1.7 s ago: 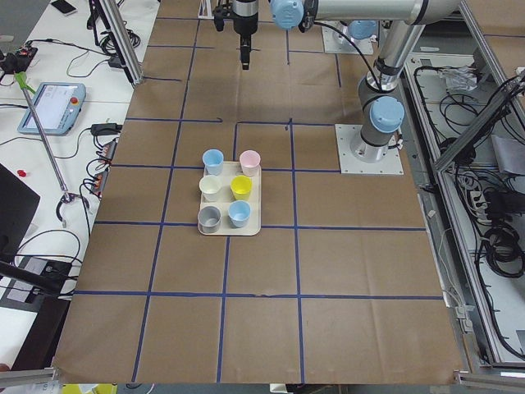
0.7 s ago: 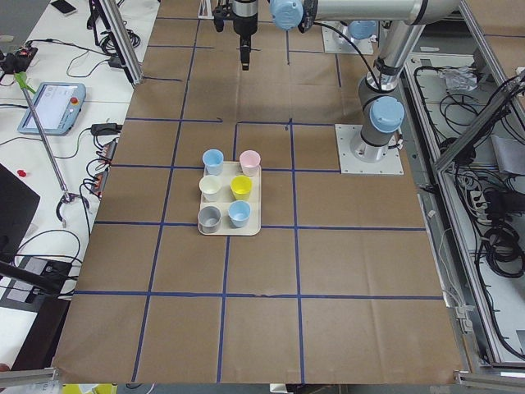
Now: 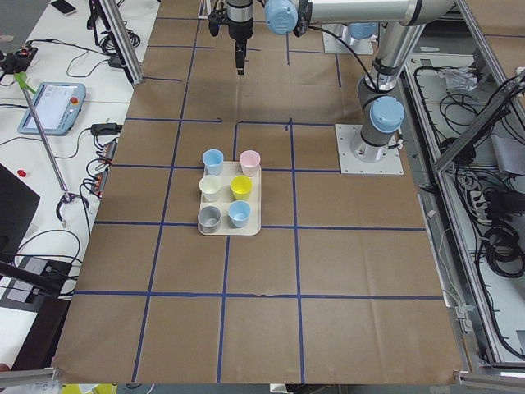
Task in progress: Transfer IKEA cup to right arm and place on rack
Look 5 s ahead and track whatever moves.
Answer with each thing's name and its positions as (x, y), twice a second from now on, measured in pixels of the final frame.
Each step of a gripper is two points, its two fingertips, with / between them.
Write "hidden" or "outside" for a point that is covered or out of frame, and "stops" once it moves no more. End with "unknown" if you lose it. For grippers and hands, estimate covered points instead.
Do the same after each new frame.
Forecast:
light blue cup: (213, 162) (213, 162) (213, 162) (213, 162) (213, 162) (213, 162) (213, 162) (213, 162) (211, 158) (209, 152) (202, 134)
robot's left gripper: (241, 75)/(242, 58) (225, 100)/(227, 82) (210, 129)/(214, 110) (209, 143)/(213, 124) (210, 155)/(213, 137) (212, 162)/(215, 144) (213, 163)/(215, 146) (214, 161)/(215, 151) (214, 155)/(214, 154) (211, 145)/(211, 145) (205, 124)/(205, 124)

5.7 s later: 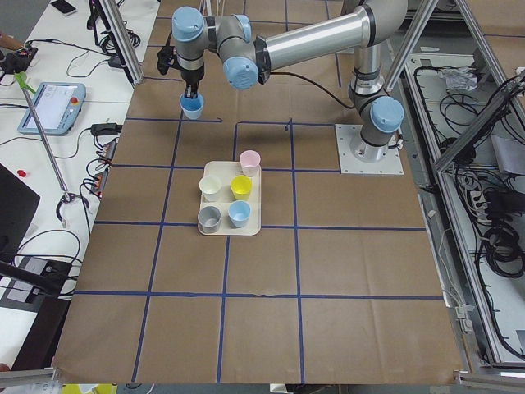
light blue cup: (192, 107) (186, 90) (184, 74) (192, 56) (200, 39) (204, 40) (207, 41) (211, 38) stops
robot's left gripper: (195, 97)/(195, 97) (188, 89)/(188, 89) (188, 67)/(189, 66) (199, 49)/(199, 48) (211, 37)/(211, 36) (212, 35)/(213, 35) (216, 41)/(216, 40) (221, 34)/(221, 33) stops
robot's right gripper: outside outside outside outside outside outside outside/(240, 1) (227, 1)/(232, 21) (222, 14)/(229, 32) (216, 13)/(225, 32) (211, 13)/(220, 33)

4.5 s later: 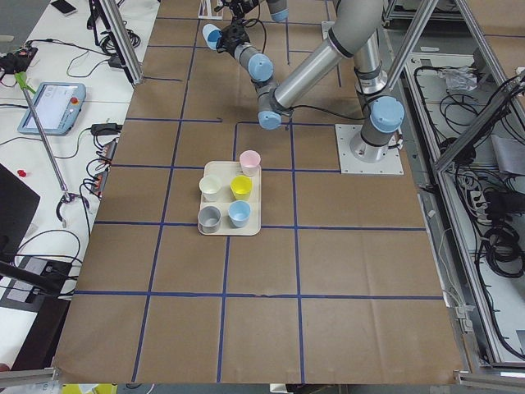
light blue cup: (212, 36) (212, 36) (212, 36) (212, 36) (212, 36) (212, 36) (212, 36) (212, 35) (211, 34) (205, 23) (199, 13)
robot's left gripper: (221, 33)/(222, 33) (221, 33)/(222, 32) (221, 33)/(222, 32) (222, 32)/(222, 32) (222, 32)/(222, 32) (222, 32)/(222, 32) (222, 32)/(222, 31) (221, 31)/(222, 30) (214, 35)/(228, 26) (210, 43)/(228, 29) (204, 59)/(220, 43)
robot's right gripper: (215, 12)/(224, 32) (211, 14)/(220, 34) (208, 22)/(218, 42) (207, 22)/(216, 42) (206, 24)/(216, 44) (206, 26)/(216, 46) (206, 26)/(215, 45) (205, 28)/(213, 43) (205, 28)/(212, 43) (203, 25)/(211, 40) (192, 5)/(197, 18)

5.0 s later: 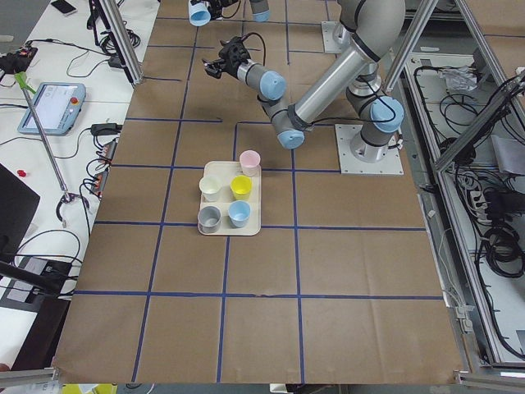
robot's left gripper: (204, 58)/(221, 42) (193, 70)/(207, 50) (177, 71)/(186, 48) (185, 71)/(188, 49) (213, 79)/(212, 60) (227, 82)/(227, 66) (229, 79)/(228, 63) stops
robot's right gripper: (192, 6)/(197, 20) outside/(191, 1) outside outside outside outside outside outside outside outside outside

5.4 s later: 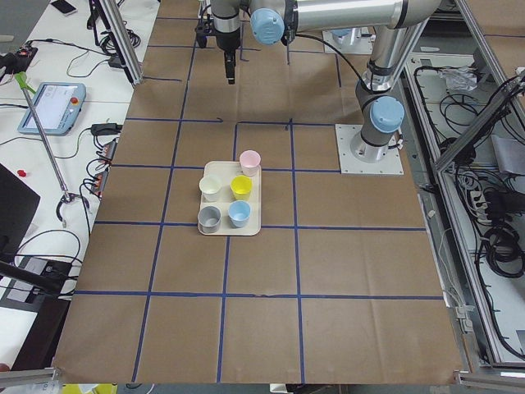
pink cup: (250, 163) (250, 163) (250, 163) (250, 163) (250, 163) (250, 163) (250, 163) (250, 163) (250, 163) (249, 164) (238, 154)
robot's left gripper: (232, 84)/(232, 67) (241, 112)/(242, 94) (248, 131)/(249, 111) (246, 141)/(247, 122) (248, 151)/(249, 132) (249, 155)/(250, 136) (250, 161)/(251, 142) (252, 164)/(253, 145) (253, 163)/(253, 148) (251, 157)/(251, 155) (246, 152)/(246, 151)
robot's right gripper: outside outside outside outside outside/(194, 2) stops

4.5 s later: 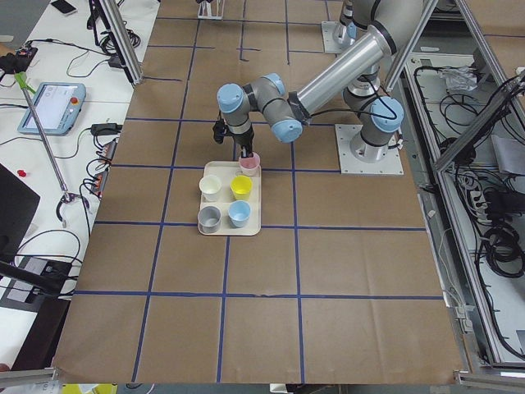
pink cup: (249, 164) (237, 153) (224, 142) (212, 130) (202, 114) (192, 97) (183, 80) (184, 62) (188, 45) (195, 39) (200, 34)
robot's left gripper: (251, 156)/(251, 155) (245, 151)/(245, 150) (231, 136)/(231, 136) (218, 124)/(218, 123) (201, 104)/(201, 103) (191, 88)/(191, 87) (188, 75)/(189, 74) (194, 54)/(195, 53) (199, 43)/(199, 43) (206, 39)/(206, 39) (213, 35)/(214, 35)
robot's right gripper: outside/(197, 2) outside/(197, 1) outside outside outside/(201, 4) outside/(204, 10) outside/(205, 11) outside/(205, 11) outside/(205, 13) outside/(209, 20) (207, 6)/(212, 26)

